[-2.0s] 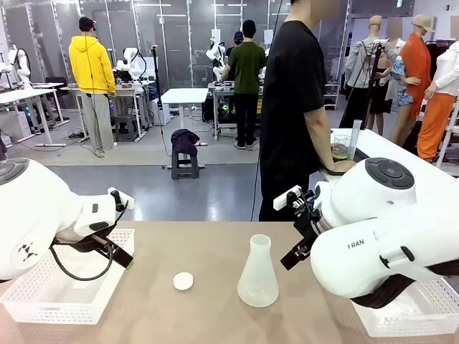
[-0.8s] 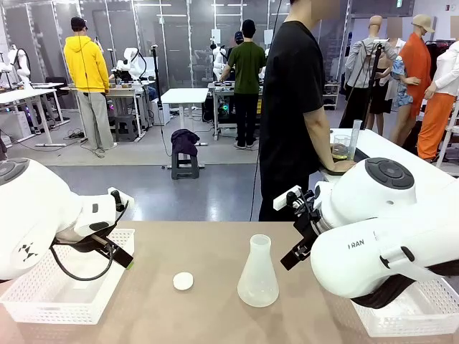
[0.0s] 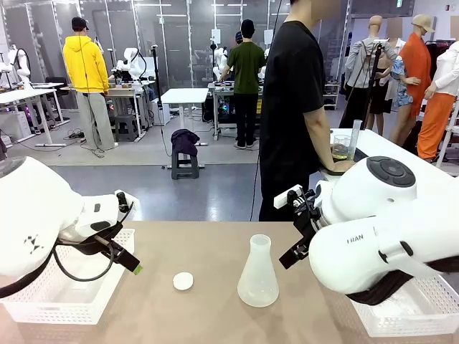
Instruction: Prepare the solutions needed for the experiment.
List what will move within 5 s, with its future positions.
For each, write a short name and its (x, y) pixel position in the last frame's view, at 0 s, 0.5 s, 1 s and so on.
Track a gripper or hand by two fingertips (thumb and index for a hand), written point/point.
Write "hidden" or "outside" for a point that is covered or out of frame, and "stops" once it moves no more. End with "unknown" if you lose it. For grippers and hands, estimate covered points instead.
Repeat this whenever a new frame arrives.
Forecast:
plastic graduated cylinder: (354, 141) (354, 141) (354, 141) (354, 141) (353, 140) (319, 139) (273, 141) (217, 146) (193, 153) (192, 167) (195, 177)
clear measuring cup with handle: (341, 148) (341, 148) (341, 148) (341, 148) (341, 147) (332, 142) (306, 145) (263, 153) (246, 157) (251, 176) (257, 191)
hand on the left: (351, 162)/(357, 165) (351, 162)/(357, 165) (351, 162)/(357, 165) (350, 157)/(357, 161) (351, 150)/(356, 152) (317, 147)/(321, 151) (274, 150)/(275, 156) (222, 156)/(220, 165) (200, 163)/(196, 173) (200, 179)/(195, 190) (203, 189)/(196, 200)
hand on the right: outside outside outside (333, 146)/(344, 144) (334, 144)/(345, 140) (324, 140)/(341, 137) (298, 143)/(316, 146) (257, 147)/(276, 152) (241, 151)/(259, 156) (245, 168)/(265, 176) (250, 181)/(272, 192)
robot's left gripper: (137, 270)/(116, 254) (136, 246)/(118, 242) (136, 243)/(118, 241) (145, 215)/(139, 228) (133, 201)/(139, 224) (109, 195)/(117, 225) (98, 204)/(106, 235) stops
robot's right gripper: (310, 247)/(285, 264) (300, 236)/(276, 240) (304, 233)/(279, 235) (298, 234)/(275, 226) (292, 219)/(280, 198) (301, 221)/(297, 198) (303, 223)/(299, 201) (338, 218)/(319, 198) (355, 221)/(327, 202) (353, 217)/(327, 198) (339, 218)/(322, 224)

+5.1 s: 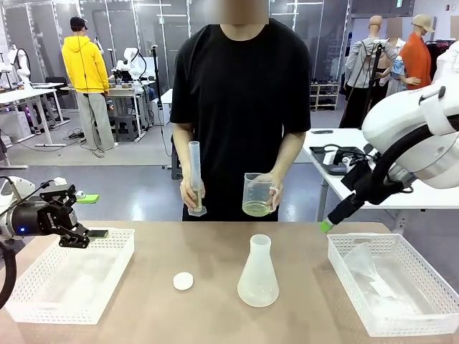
plastic graduated cylinder: (196, 178) (189, 183) (186, 184) (182, 186) (182, 186) (188, 184) (191, 185) (194, 185) (196, 186) (194, 187) (194, 188)
clear measuring cup with handle: (258, 194) (252, 196) (249, 196) (246, 195) (244, 196) (243, 199) (245, 198) (248, 197) (251, 196) stops
hand on the left: (203, 191)/(196, 202) (197, 195)/(191, 208) (194, 197)/(189, 209) (191, 198)/(187, 210) (191, 199)/(187, 210) (196, 198)/(191, 209) (199, 198)/(194, 210) (202, 198)/(197, 210) (204, 199)/(200, 211) stops
hand on the right: (251, 183)/(273, 195) (245, 184)/(268, 196) (242, 183)/(265, 195) (240, 183)/(262, 193) (238, 183)/(260, 194) (238, 185)/(259, 197) (239, 185)/(262, 197) (242, 185)/(265, 196) (245, 184)/(268, 196) stops
robot's right gripper: (336, 219)/(323, 229) (337, 219)/(323, 228) (353, 216)/(359, 237) (354, 216)/(369, 237) (355, 215)/(369, 236) (350, 227)/(372, 243) (356, 236)/(379, 247) (357, 246)/(380, 255) (363, 254)/(380, 259) (368, 261)/(374, 262) (370, 260)/(372, 261)

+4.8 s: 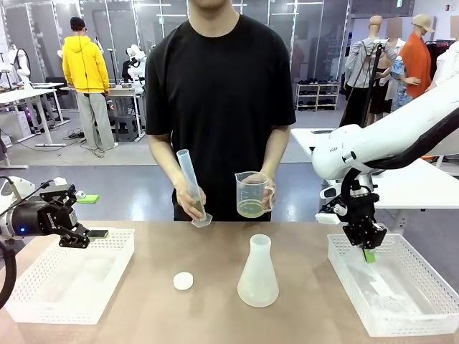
clear plastic funnel: (364, 266) (363, 250) (360, 225) (358, 197) (357, 189) (337, 183) (290, 167) (262, 168) (258, 170) (258, 186) (258, 201)
plastic graduated cylinder: (193, 188) (196, 188) (197, 188) (198, 189) stops
robot's right gripper: (371, 261)/(371, 262) (370, 257)/(372, 257) (367, 222)/(367, 223) (364, 192)/(365, 194) (366, 193)/(367, 194) (358, 192)/(358, 193) (304, 172)/(305, 174) (269, 177)/(271, 179) (269, 179)/(270, 181) (268, 195)/(269, 196) (268, 211)/(269, 213)

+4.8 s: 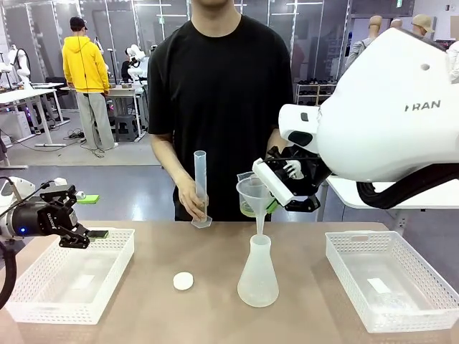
clear plastic funnel: (258, 198) (259, 206) (259, 215) (260, 224) (260, 226) (260, 228) stops
clear measuring cup with handle: (254, 194) (254, 194) (254, 195) (254, 195) (254, 195) (255, 196) (255, 196) (256, 196) (256, 195) (258, 195) (272, 190)
hand on the right: (246, 182)/(270, 195) (246, 182)/(270, 195) (246, 183)/(270, 195) (246, 183)/(270, 196) (246, 183)/(271, 196) (247, 184)/(271, 197) (247, 184)/(272, 197) (248, 183)/(273, 196) (248, 183)/(273, 196) (250, 183)/(275, 195) (259, 181)/(290, 191)
robot's right gripper: (268, 208)/(269, 209) (267, 213)/(268, 215) (267, 225)/(268, 227) (266, 234)/(267, 235) (263, 233)/(269, 241) (260, 225)/(276, 249) (259, 222)/(277, 250) (259, 222)/(277, 249) (259, 222)/(277, 249) (271, 205)/(289, 233) (315, 184)/(325, 214)

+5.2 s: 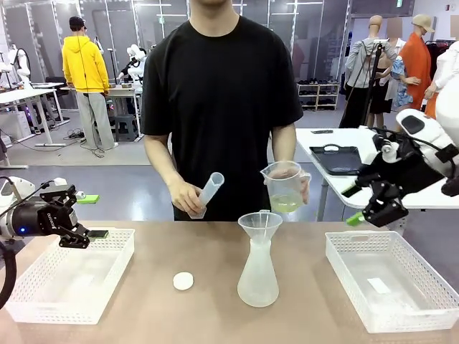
plastic graduated cylinder: (206, 196) (217, 193) (222, 199) (222, 198) (222, 198) (224, 196) (224, 193) (224, 188) (224, 188) (215, 188) (206, 187)
clear measuring cup with handle: (285, 186) (296, 186) (299, 194) (298, 195) (298, 194) (298, 193) (296, 193) (293, 191) (290, 191) (280, 190) (271, 189)
hand on the left: (203, 192)/(204, 209) (212, 187)/(210, 206) (212, 184)/(212, 207) (211, 181)/(209, 205) (211, 179)/(209, 204) (212, 176)/(209, 201) (211, 171)/(208, 196) (210, 165)/(207, 191) (209, 164)/(207, 191) (210, 179)/(207, 200) (210, 193)/(208, 209)
hand on the right: (268, 180)/(303, 186) (278, 183)/(317, 180) (281, 201)/(314, 184) (282, 203)/(310, 187) (283, 203)/(308, 186) (283, 203)/(305, 184) (278, 196)/(298, 181) (274, 188)/(288, 181) (270, 184)/(283, 181) (262, 183)/(283, 188) (254, 181)/(282, 196)
robot's right gripper: (342, 194)/(347, 221) (345, 224)/(340, 242) (348, 221)/(344, 240) (365, 239)/(354, 243) (352, 228)/(349, 211) (350, 230)/(350, 208) (351, 236)/(351, 213) stops

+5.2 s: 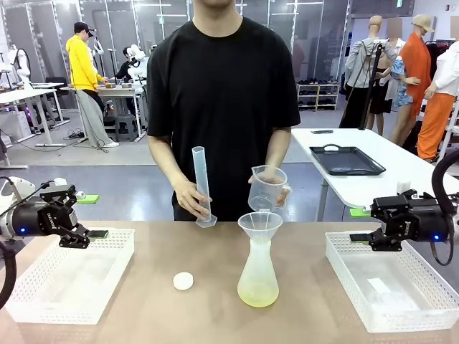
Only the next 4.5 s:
plastic graduated cylinder: (202, 187) (196, 187) (193, 187) (196, 189) (213, 188) (311, 193) (347, 218) (354, 228) stops
clear measuring cup with handle: (268, 188) (270, 187) (272, 185) (273, 181) (278, 194) (364, 213) (387, 238) (384, 249) stops
hand on the left: (210, 199)/(209, 212) (204, 198)/(202, 212) (201, 198)/(200, 212) (204, 199)/(204, 213) (218, 199)/(221, 211) (312, 202)/(315, 210) (350, 218)/(349, 233) (356, 235)/(354, 247) (213, 193)/(209, 200) (166, 219)/(164, 227)
hand on the right: (251, 181)/(282, 199) (254, 179)/(285, 195) (256, 177)/(287, 191) (256, 174)/(288, 186) (263, 184)/(294, 196) (344, 204)/(385, 195) (365, 227)/(412, 221) (365, 232)/(412, 230) (293, 201)/(302, 202) (281, 214)/(286, 220)
robot's right gripper: (351, 237)/(351, 214) (350, 223)/(343, 199) (329, 209)/(312, 190) (332, 209)/(315, 189) (325, 207)/(306, 188) (301, 200)/(277, 184) (303, 204)/(275, 192) (302, 206)/(274, 194) (295, 222)/(267, 211) (294, 236)/(267, 226)

